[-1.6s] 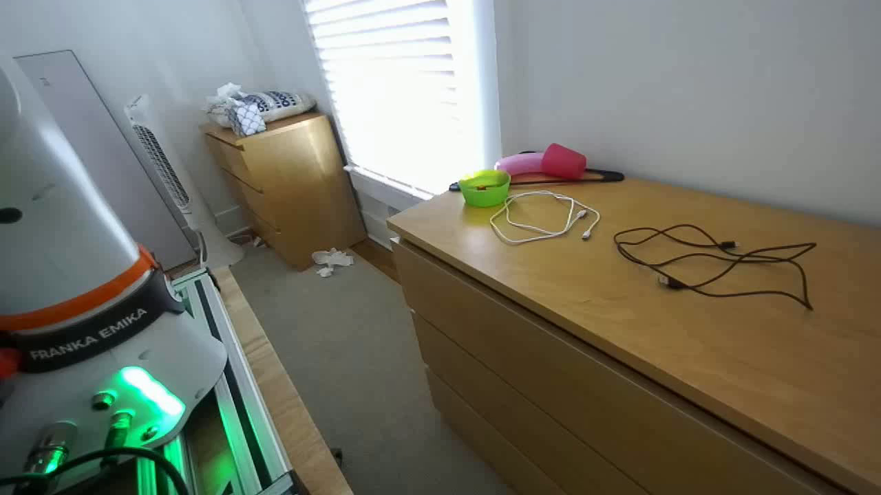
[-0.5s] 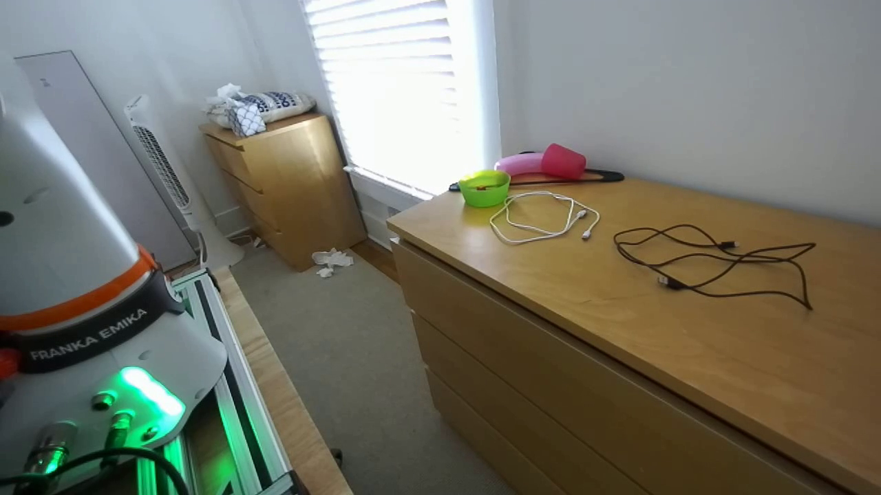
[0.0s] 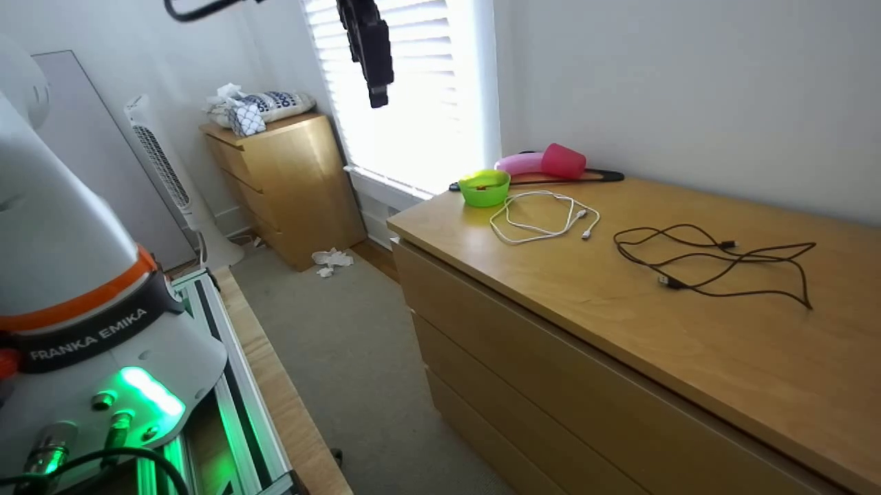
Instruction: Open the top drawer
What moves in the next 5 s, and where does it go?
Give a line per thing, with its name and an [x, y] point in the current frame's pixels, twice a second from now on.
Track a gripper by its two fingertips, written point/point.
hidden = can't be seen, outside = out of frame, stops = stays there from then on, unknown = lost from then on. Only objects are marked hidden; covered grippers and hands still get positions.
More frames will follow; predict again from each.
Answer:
black robot gripper: [374, 107]/[384, 104] [392, 191]/[404, 189] [408, 265]/[422, 262] [413, 281]/[427, 278] [434, 346]/[446, 343] [463, 378]/[475, 376] [467, 373]/[479, 370] [501, 370]/[514, 368] [534, 366]/[546, 365] [554, 348]/[565, 350] [575, 338]/[586, 342]

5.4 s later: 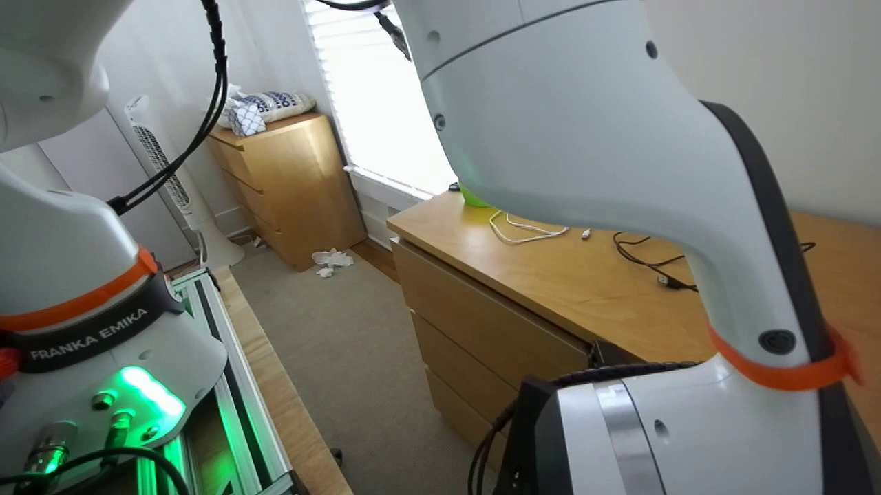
wooden drawer with gray interior: [578, 391] [578, 391] [578, 391] [578, 391] [576, 391] [572, 392] [564, 394] [552, 395] [544, 396] stops
black robot gripper: [593, 345]/[606, 349] [598, 350]/[612, 354] [599, 351]/[613, 355] [596, 350]/[610, 354] [591, 351]/[604, 355] [584, 356]/[598, 360] [577, 368]/[591, 372] [566, 396]/[580, 400] [564, 423]/[578, 427] [583, 436]/[597, 440] [608, 448]/[621, 453]

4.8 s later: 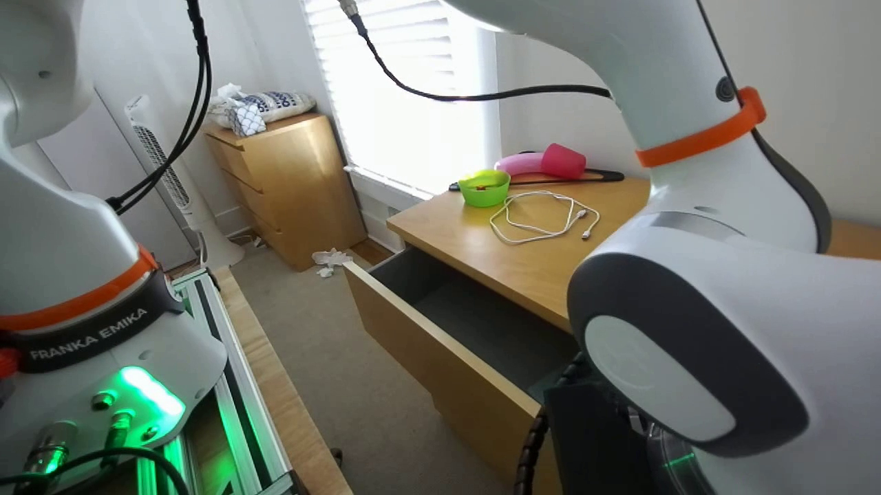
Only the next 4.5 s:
wooden drawer with gray interior: [542, 396] [542, 396] [542, 396] [542, 396] [542, 396] [537, 397] [527, 399] [521, 401] [517, 402] [513, 404]
black robot gripper: [595, 441]/[608, 445] [625, 457]/[639, 461] [629, 440]/[643, 445] [620, 450]/[634, 456] [612, 461]/[626, 466] [596, 471]/[610, 477] [576, 482]/[590, 488] [569, 441]/[582, 445] [569, 365]/[582, 366] [570, 288]/[582, 286]

